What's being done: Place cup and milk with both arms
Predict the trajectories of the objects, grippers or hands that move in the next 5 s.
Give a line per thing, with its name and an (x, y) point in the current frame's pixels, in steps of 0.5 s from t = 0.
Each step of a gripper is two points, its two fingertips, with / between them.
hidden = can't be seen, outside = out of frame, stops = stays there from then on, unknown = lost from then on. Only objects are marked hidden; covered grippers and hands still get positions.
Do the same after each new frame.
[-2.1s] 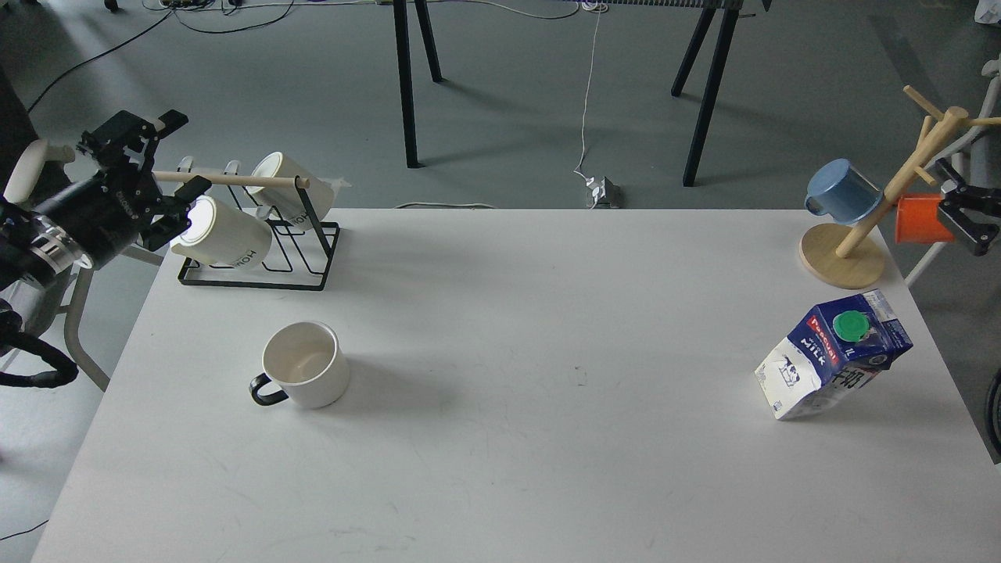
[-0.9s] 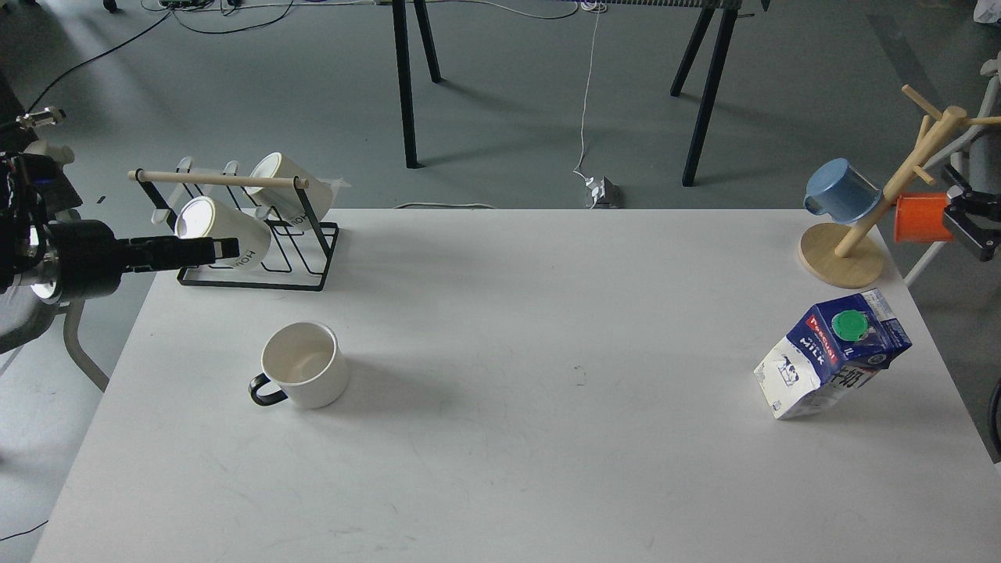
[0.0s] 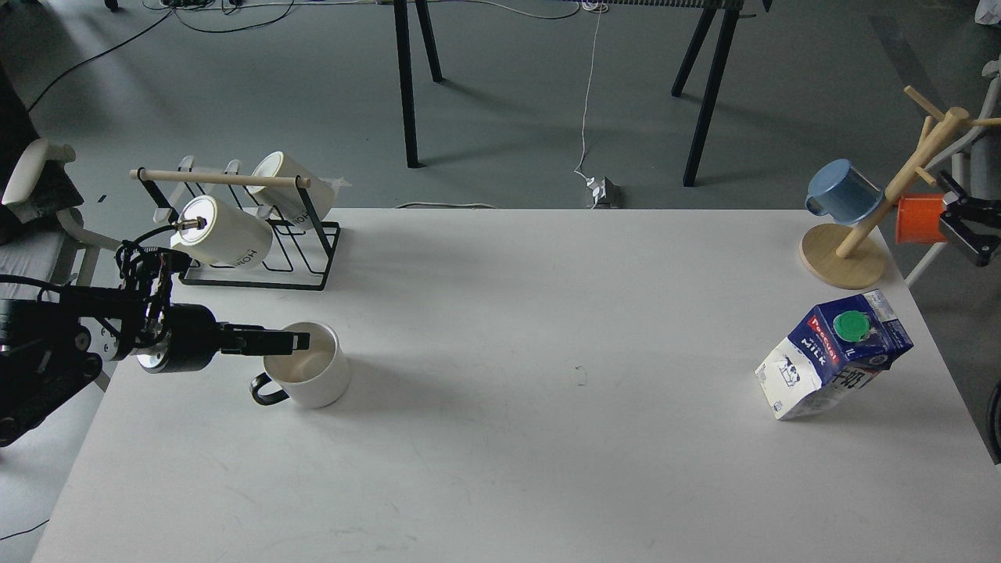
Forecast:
white mug with black handle: (303, 366) (303, 366) (307, 365) (327, 357) (392, 320) (520, 350) (518, 392) stops
robot's left gripper: (301, 348)/(257, 343) (306, 342)/(273, 336) (302, 349)/(284, 346) (295, 343)/(294, 343) (361, 292)/(360, 292) (495, 339)/(494, 338) (501, 371)/(493, 365) (496, 373)/(472, 357) (374, 191)/(358, 230) (309, 202)/(298, 246) (317, 213)/(306, 257)
robot's right gripper: outside/(947, 179) outside/(948, 181) outside/(951, 187) outside/(951, 196) outside/(969, 199) outside/(996, 209) outside/(992, 213) outside outside outside/(957, 461) (887, 428)/(830, 452)

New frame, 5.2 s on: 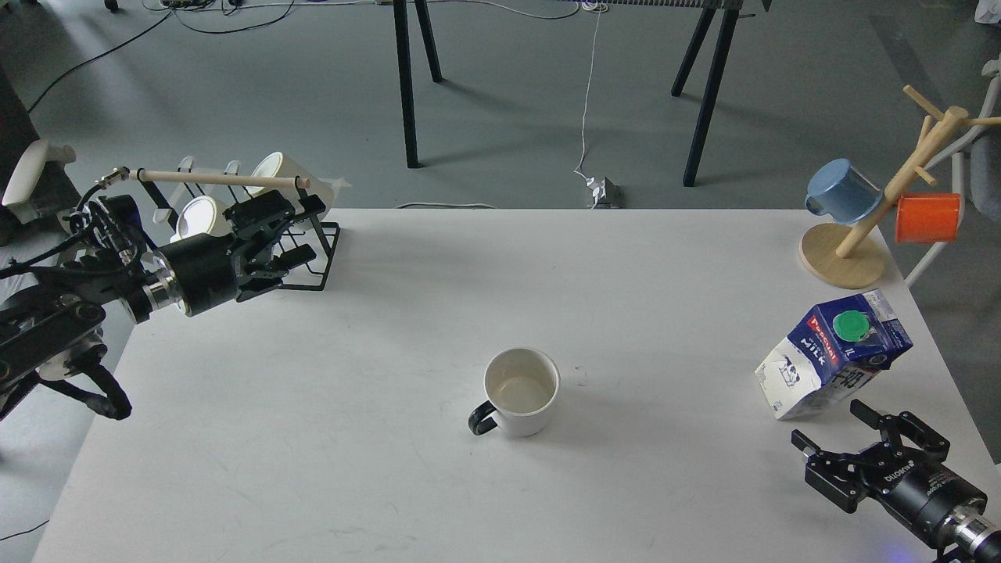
blue and white milk carton: (831, 355) (808, 332) (806, 328) (806, 328) (798, 331) (736, 313) (670, 343) (626, 362) stops
robot's left gripper: (323, 221)/(312, 264) (321, 234)/(310, 278) (320, 237)/(309, 281) (317, 242)/(305, 285) (314, 254)/(302, 297) (315, 257)/(302, 300) (315, 260)/(302, 303) (309, 266)/(296, 309) (308, 269)/(295, 312) (307, 269)/(294, 312) (298, 268)/(286, 312)
robot's right gripper: (851, 412)/(796, 437) (831, 372)/(777, 397) (862, 358)/(805, 381) (858, 331)/(800, 354) (800, 321)/(786, 327) (736, 308)/(723, 315) (658, 348)/(647, 357) (627, 360)/(615, 370) (647, 349)/(601, 393) (695, 380)/(647, 427) (951, 265)/(875, 299)

